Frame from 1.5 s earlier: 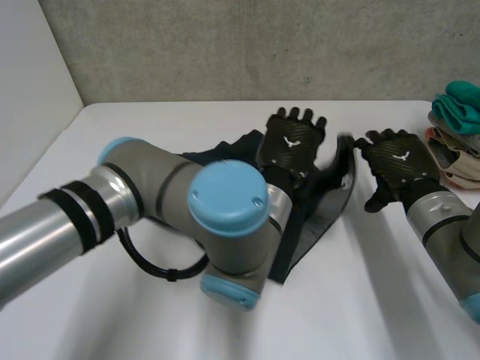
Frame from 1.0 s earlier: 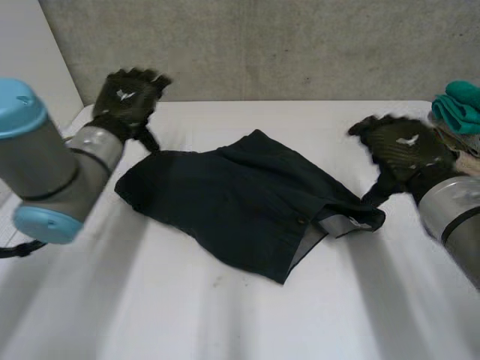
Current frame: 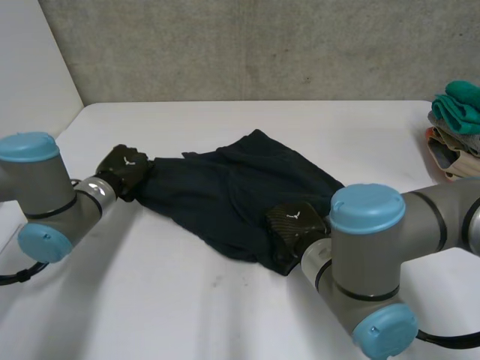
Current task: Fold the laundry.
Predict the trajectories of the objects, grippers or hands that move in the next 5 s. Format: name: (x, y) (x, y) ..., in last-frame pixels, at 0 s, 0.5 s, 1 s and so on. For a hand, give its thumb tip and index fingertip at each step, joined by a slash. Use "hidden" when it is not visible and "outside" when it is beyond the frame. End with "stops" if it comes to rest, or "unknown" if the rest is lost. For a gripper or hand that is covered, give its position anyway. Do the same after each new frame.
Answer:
dark shorts: (245, 200) (247, 143) (250, 86) (253, 152) (252, 170) (250, 167) (252, 170) (261, 175) (270, 181) (275, 184) (272, 185)
left robot hand: (135, 196)/(152, 165) (128, 127)/(143, 102) (121, 57)/(133, 39) (165, 157)/(175, 105) (174, 187)/(184, 134) (169, 155)/(178, 109) (172, 158)/(181, 112) (179, 164)/(188, 120) (185, 170)/(195, 127) (183, 189)/(193, 148) (169, 225)/(180, 190)
right robot hand: (279, 264)/(268, 223) (319, 166)/(310, 138) (360, 68)/(351, 53) (341, 163)/(324, 128) (343, 237)/(326, 187) (331, 244)/(325, 195) (326, 227)/(321, 184) (347, 202)/(339, 162) (368, 176)/(357, 139) (378, 178)/(363, 144) (369, 219)/(352, 188)

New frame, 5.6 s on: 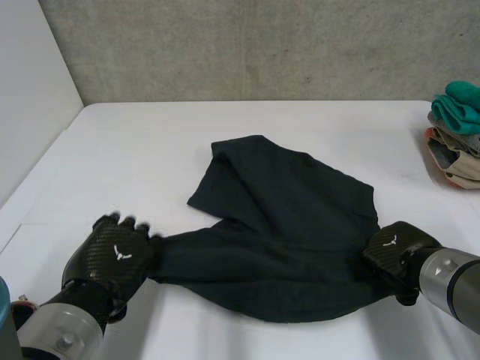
dark shorts: (274, 236) (266, 238) (265, 239) (263, 239) (264, 238) (264, 238) (266, 237) (282, 250) (293, 210) (293, 212) (294, 215)
left robot hand: (122, 311)/(158, 241) (199, 214)/(221, 166) (189, 216)/(204, 188) (167, 226)/(183, 186) (157, 260)/(178, 202) (154, 300)/(177, 246) (161, 305)/(183, 265) (167, 277)/(191, 236) (214, 180)/(227, 147) (208, 205)/(223, 171) (203, 230)/(219, 195)
right robot hand: (397, 295)/(367, 259) (385, 286)/(355, 246) (384, 286)/(352, 244) (382, 281)/(350, 238) (381, 275)/(350, 232) (381, 276)/(350, 233) (381, 274)/(349, 231) (401, 288)/(371, 245) (395, 206)/(379, 168) (385, 236)/(370, 193) (374, 266)/(362, 219)

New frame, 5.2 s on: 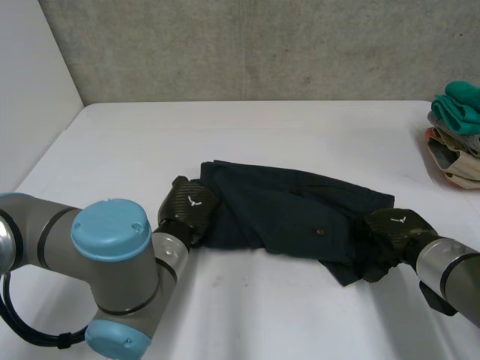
dark shorts: (294, 216) (295, 212) (294, 211) (292, 210) (292, 210) (294, 211) (296, 211) (303, 207) (302, 207) (272, 221) (273, 225)
left robot hand: (201, 240)/(217, 205) (204, 218)/(217, 181) (203, 203)/(214, 164) (201, 197)/(211, 157) (200, 195)/(211, 155) (189, 197)/(204, 151) (178, 200)/(197, 147) (173, 194)/(191, 141) (174, 179)/(189, 125) (196, 150)/(208, 93) (220, 195)/(232, 154)
right robot hand: (370, 277)/(359, 229) (377, 242)/(367, 198) (379, 236)/(372, 187) (366, 252)/(358, 203) (347, 266)/(332, 228) (371, 258)/(365, 203) (395, 250)/(397, 178) (354, 220)/(337, 168) (315, 192)/(281, 151) (293, 178)/(253, 125) (304, 199)/(278, 158)

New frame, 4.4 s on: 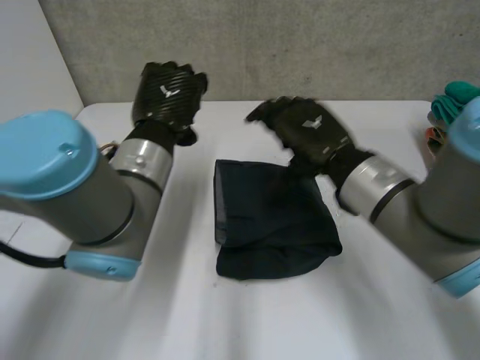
dark shorts: (272, 220) (273, 224) (273, 227) (270, 226) (270, 226) (270, 226) (268, 215) (296, 153) (389, 56) (464, 46) (473, 75)
left robot hand: (191, 141)/(203, 81) (215, 186)/(227, 142) (238, 228)/(251, 199) (234, 205)/(254, 148) (226, 227)/(248, 173) (237, 201)/(267, 133) (236, 193)/(270, 124) (228, 186)/(262, 116) (221, 182)/(253, 107) (222, 190)/(255, 114) (224, 193)/(258, 116)
right robot hand: (290, 174)/(248, 119) (302, 195)/(273, 151) (313, 215)/(297, 181) (320, 218)/(299, 158) (319, 237)/(303, 175) (294, 274)/(268, 211) (285, 251)/(262, 203) (319, 167)/(300, 126) (371, 79)/(355, 30) outside outside

